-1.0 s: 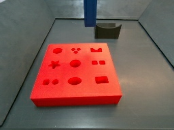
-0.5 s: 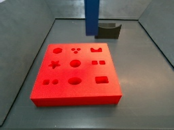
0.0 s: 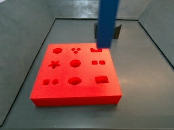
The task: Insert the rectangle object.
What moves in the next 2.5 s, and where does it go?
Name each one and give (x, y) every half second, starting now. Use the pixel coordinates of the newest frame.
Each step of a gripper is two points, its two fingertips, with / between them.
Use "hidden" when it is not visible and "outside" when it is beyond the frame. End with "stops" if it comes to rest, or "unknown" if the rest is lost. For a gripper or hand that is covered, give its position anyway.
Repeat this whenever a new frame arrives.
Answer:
blue rectangular peg: (108, 17) (122, 30) (112, 44) (108, 51) (109, 56) (107, 63)
gripper: outside (137, 12)/(113, 13) (123, 34)/(103, 35) (119, 43)/(100, 43) (119, 47)/(101, 48) (118, 57)/(102, 58)

